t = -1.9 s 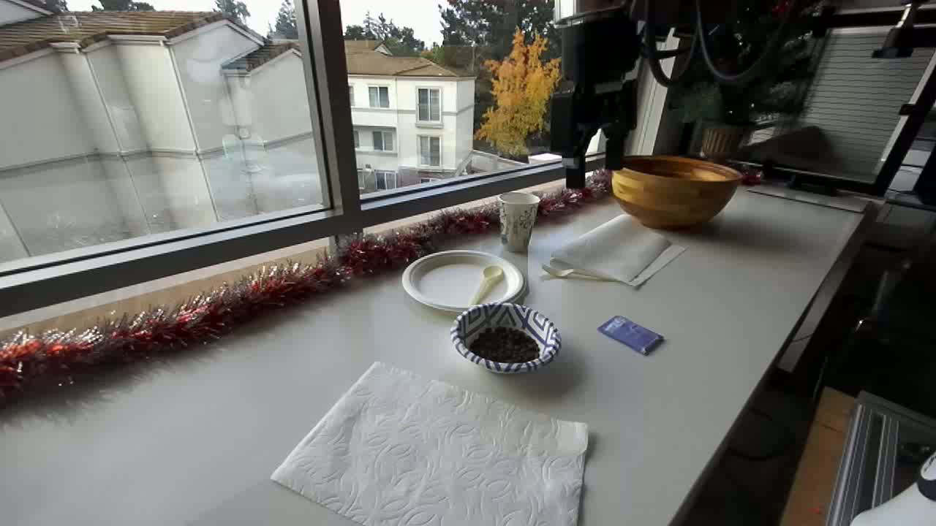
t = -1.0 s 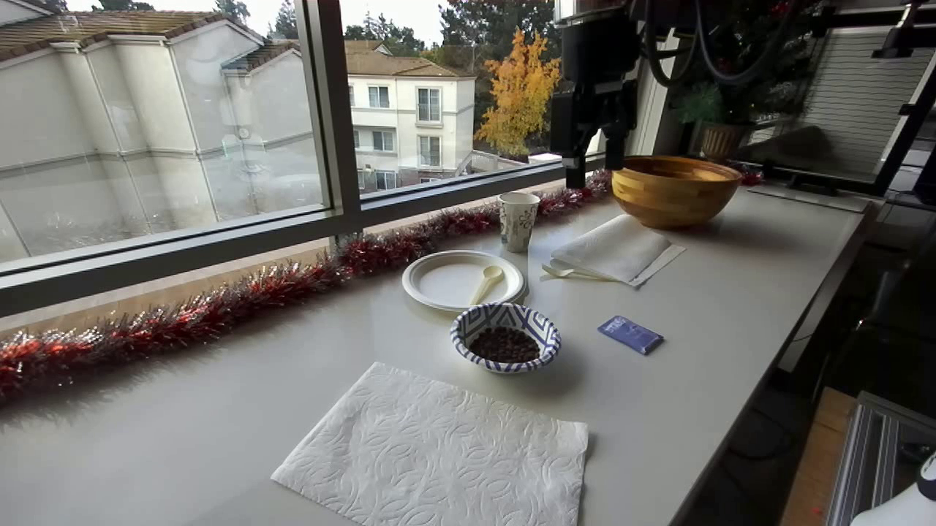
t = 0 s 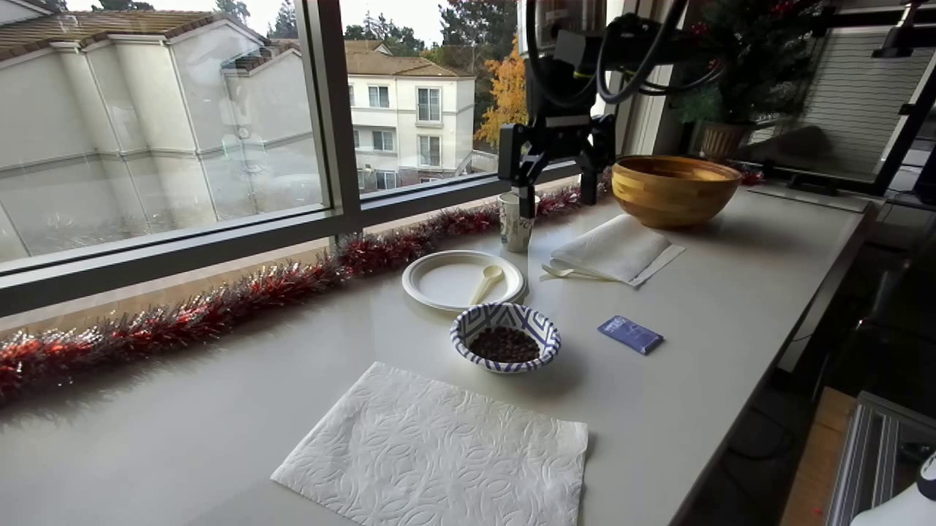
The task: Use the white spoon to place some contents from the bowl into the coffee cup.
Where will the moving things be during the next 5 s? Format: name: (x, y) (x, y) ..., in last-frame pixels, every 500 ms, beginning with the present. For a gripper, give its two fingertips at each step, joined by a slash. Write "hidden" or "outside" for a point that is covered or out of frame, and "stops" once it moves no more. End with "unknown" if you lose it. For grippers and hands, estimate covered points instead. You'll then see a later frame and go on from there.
white plastic spoon: (486, 285) (486, 285) (486, 285) (486, 285) (486, 285) (486, 285) (486, 285) (484, 285) (482, 282) (481, 281) (494, 316)
gripper: (587, 204)/(531, 217) (528, 245)/(469, 246) (504, 254)/(454, 244) (511, 266)/(463, 256) (513, 269)/(465, 258) (510, 275)/(463, 265) (496, 282)/(472, 276) (489, 286)/(475, 283) (483, 282)/(476, 280) (483, 282)/(475, 281) (497, 316)/(487, 315)

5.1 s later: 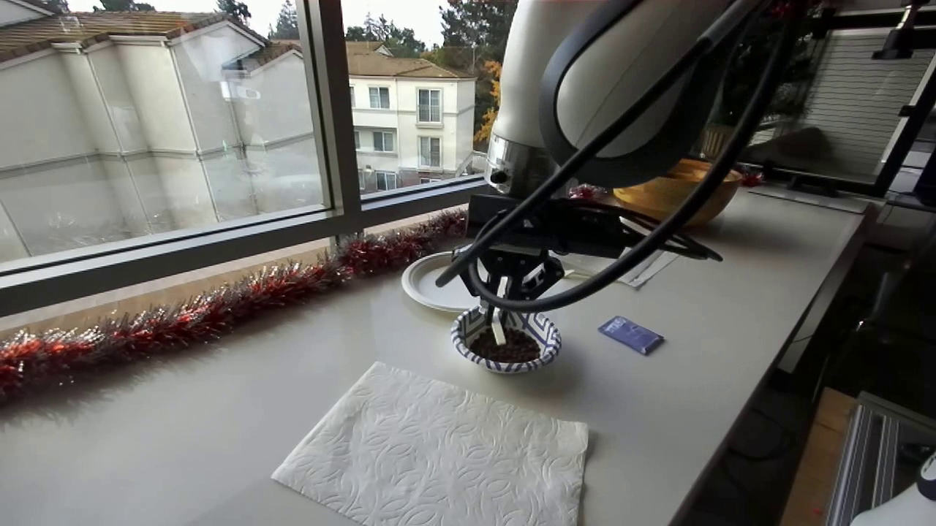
white plastic spoon: (496, 321) (514, 314) (511, 322) (504, 337) (505, 344) (502, 343) (497, 343) (490, 341) (478, 335) (468, 333) (462, 333)
blue and white patterned paper bowl: (506, 339) (506, 339) (506, 339) (506, 339) (506, 339) (506, 339) (505, 339) (503, 338) (500, 336) (489, 330) (483, 327)
gripper: (498, 322)/(489, 321) (521, 315)/(511, 314) (519, 319)/(509, 318) (512, 339)/(502, 337) (513, 343)/(503, 342) (511, 343)/(500, 341) (505, 345)/(495, 343) (500, 343)/(490, 341) (487, 336)/(478, 334) (476, 343)/(468, 341) (472, 342)/(463, 340)

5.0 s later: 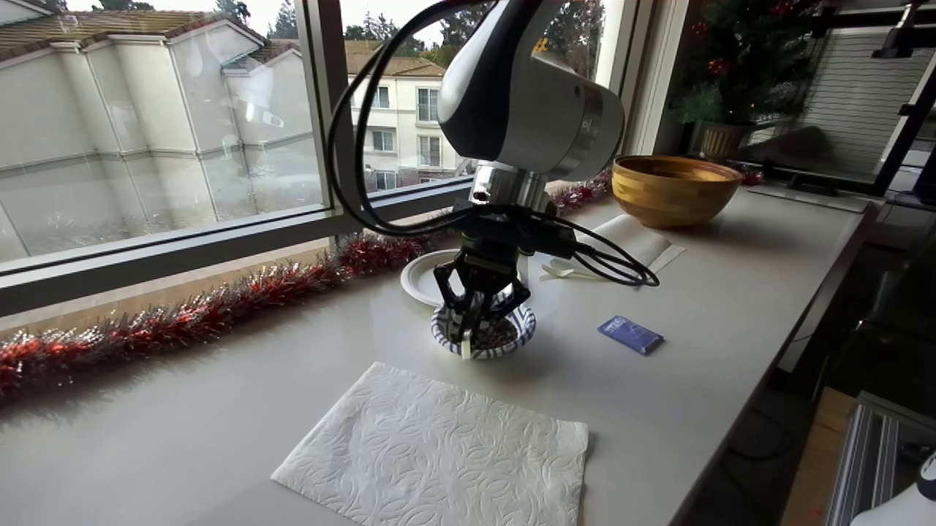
white plastic spoon: (462, 333) (465, 333) (470, 335) (475, 335) (487, 308) (497, 270) (507, 259) (520, 231) (527, 200) (536, 184) (534, 188)
gripper: (472, 342)/(463, 340) (474, 339)/(466, 337) (480, 337)/(472, 335) (481, 334)/(473, 332) (492, 302)/(484, 300) (501, 264)/(493, 262) (509, 272)/(501, 271) (527, 233)/(520, 231) (534, 198)/(527, 196) (543, 185)/(536, 183) (546, 188)/(540, 187)

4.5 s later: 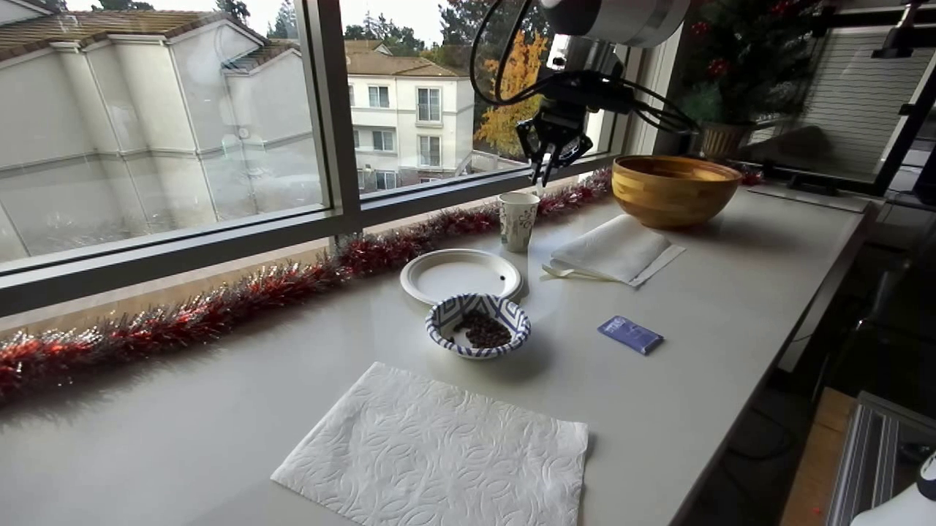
white plastic spoon: (537, 183) (534, 188) (532, 194) (534, 194) (535, 192) (537, 192) (536, 188) (522, 189) (501, 201) (475, 237) (465, 266)
gripper: (543, 185)/(537, 183) (546, 189)/(540, 188) (539, 195)/(533, 195) (541, 191)/(535, 192) (544, 184)/(538, 187) (546, 185)/(541, 188) (541, 186)/(536, 190) (536, 166)/(530, 169) (516, 191)/(510, 193) (477, 238)/(470, 238) (469, 268)/(463, 267)

